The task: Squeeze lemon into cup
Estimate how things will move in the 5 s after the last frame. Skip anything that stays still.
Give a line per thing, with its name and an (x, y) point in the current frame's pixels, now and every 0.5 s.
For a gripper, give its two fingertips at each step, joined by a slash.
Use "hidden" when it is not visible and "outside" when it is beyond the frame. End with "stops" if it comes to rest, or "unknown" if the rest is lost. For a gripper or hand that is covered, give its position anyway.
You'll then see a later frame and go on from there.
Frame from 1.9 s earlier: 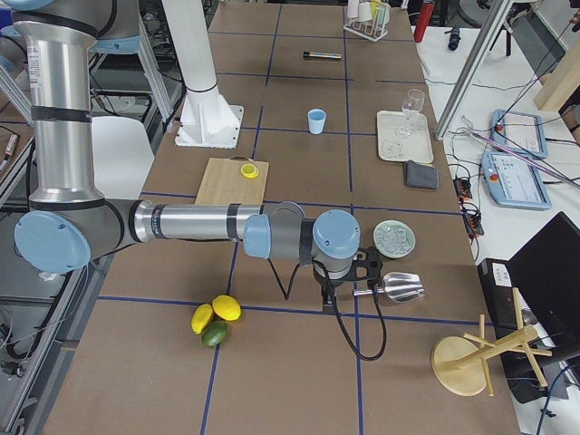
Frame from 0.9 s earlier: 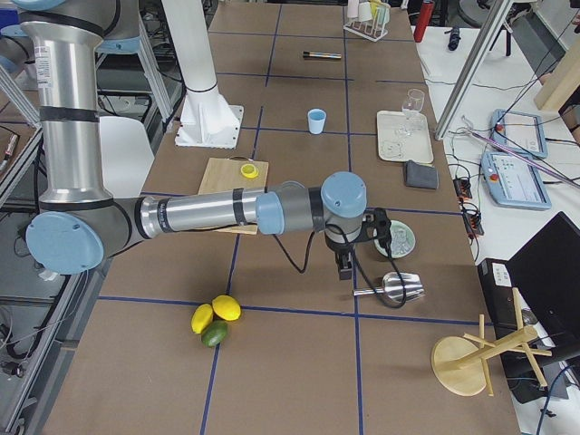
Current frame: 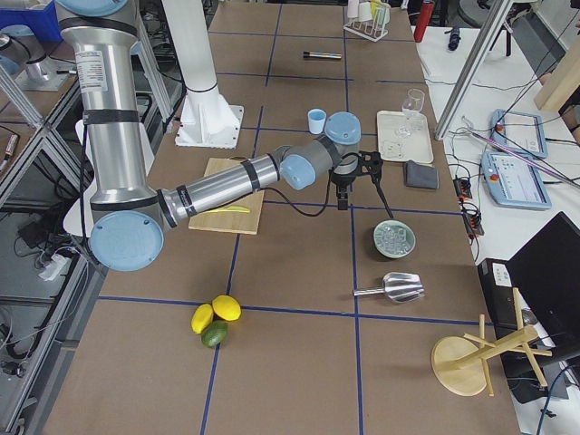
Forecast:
robot's right gripper: (342, 183)/(343, 208) (322, 156)/(318, 178) (293, 144)/(288, 164) (271, 146)/(267, 164) (257, 155)/(253, 173) (252, 159)/(249, 177) (251, 160)/(248, 178) stops

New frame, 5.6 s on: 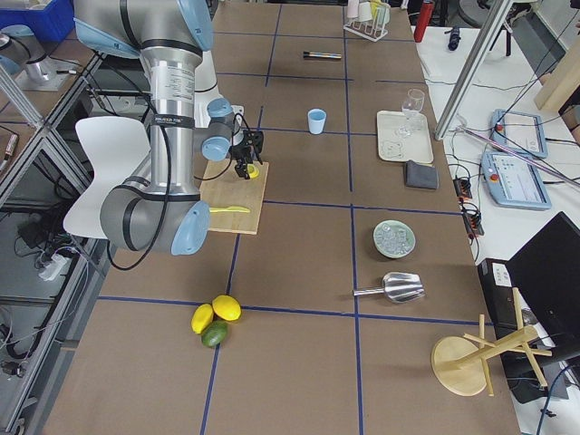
lemon slice: (250, 169) (250, 169) (250, 169) (251, 169) (251, 169) (253, 168) (260, 161) (267, 155) (282, 136) (298, 115) (314, 105)
robot's right gripper: (251, 165)/(248, 179) (251, 165)/(248, 179) (251, 164)/(248, 179) (251, 166)/(249, 178) (252, 166)/(250, 177) (254, 164)/(252, 176) (258, 159)/(255, 170) (267, 152)/(264, 164) (281, 122)/(277, 133) (296, 108)/(293, 117) (317, 102)/(314, 110)

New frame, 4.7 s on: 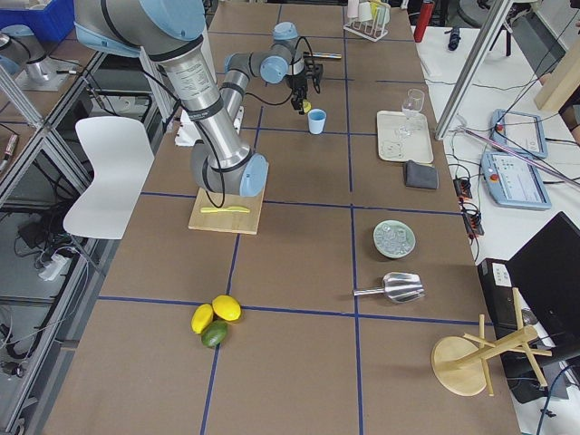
lemon slice: (304, 107) (320, 104) (324, 105) (324, 107) (322, 109) (321, 111) hidden hidden hidden hidden hidden
robot's left gripper: outside outside outside outside outside outside outside outside/(333, 0) (329, 10)/(327, 18) (331, 12)/(331, 21) (332, 26)/(332, 35)
robot's right gripper: (304, 105)/(301, 115) (321, 102)/(319, 110) (325, 104)/(322, 113) (323, 105)/(321, 113) (321, 106)/(318, 115) (320, 107)/(317, 117) (319, 104)/(316, 115) (321, 107)/(318, 122) (326, 127)/(325, 144) (339, 148)/(342, 167) (346, 168)/(351, 191)

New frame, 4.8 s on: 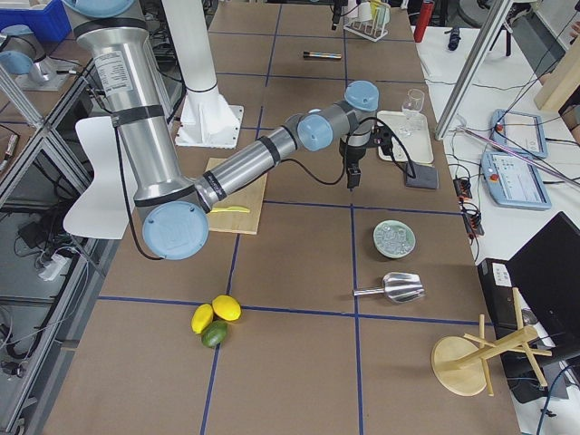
steel muddler with black tip: (322, 55) (322, 55) (322, 55) (322, 55) (322, 55) (322, 55) (328, 48) (335, 41) (342, 33) (346, 24) (349, 16)
robot's left gripper: (333, 20)/(332, 29) (330, 35)/(329, 43) (327, 44)/(325, 52) (326, 48)/(324, 56) (325, 50)/(322, 58) (324, 51)/(322, 59) (323, 55)/(322, 59) (328, 50)/(327, 53) (342, 34)/(341, 37) (353, 16)/(353, 19) (354, 10)/(354, 13)

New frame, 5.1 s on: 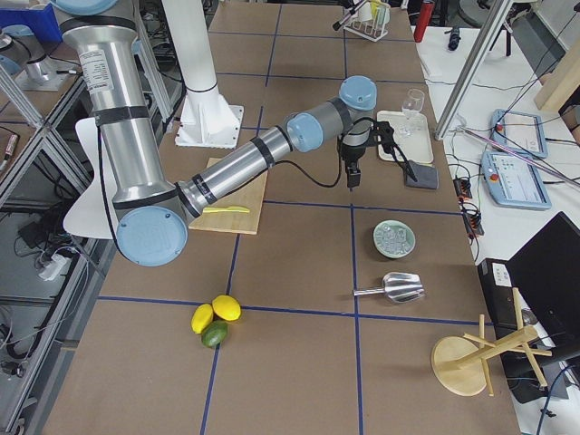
steel muddler with black tip: (350, 14) (343, 32) (335, 50) (331, 69) (327, 88) (325, 92) (322, 96) (323, 98) (326, 99) (325, 101) (324, 103)
robot's left gripper: (353, 15)/(353, 18) (349, 32)/(349, 35) (343, 44)/(342, 46) (330, 72)/(329, 75) (331, 86)/(329, 90) (330, 92)/(328, 95) (325, 96)/(323, 99) (326, 95)/(324, 99) (329, 96)/(327, 99) (329, 99)/(327, 103) (327, 102)/(325, 105)
robot's right gripper: (345, 161)/(350, 186) (345, 162)/(349, 187) (345, 165)/(349, 189) (344, 167)/(347, 192) (343, 171)/(346, 196) stops

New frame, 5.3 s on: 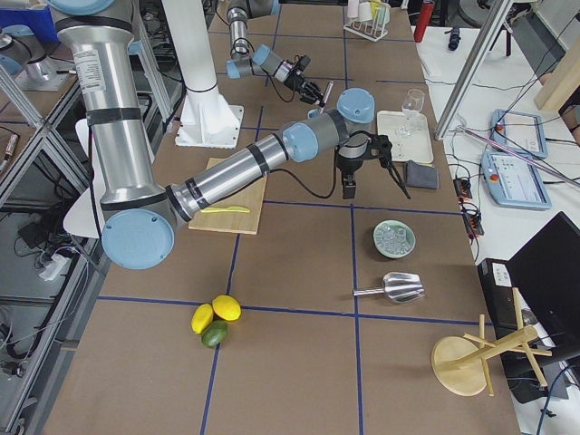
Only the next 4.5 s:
steel muddler with black tip: (324, 104) (324, 99) (332, 81) (342, 62) (342, 50) (336, 42) (330, 35) (323, 37) (316, 42) (319, 48)
robot's left gripper: (327, 102)/(325, 106) (327, 97)/(325, 100) (331, 81)/(329, 84) (344, 64)/(342, 66) (353, 46)/(350, 48) (346, 36)/(345, 39) (332, 34)/(331, 37) (321, 35)/(321, 39) (317, 43)/(316, 46) (319, 48)/(319, 52)
robot's right gripper: (344, 172)/(346, 197) (343, 173)/(346, 199) (336, 194)/(339, 221) (328, 226)/(333, 255) (327, 236)/(331, 266) (327, 243)/(330, 273) (328, 254)/(331, 285) (329, 255)/(332, 286) (330, 251)/(334, 282) (331, 251)/(334, 282)

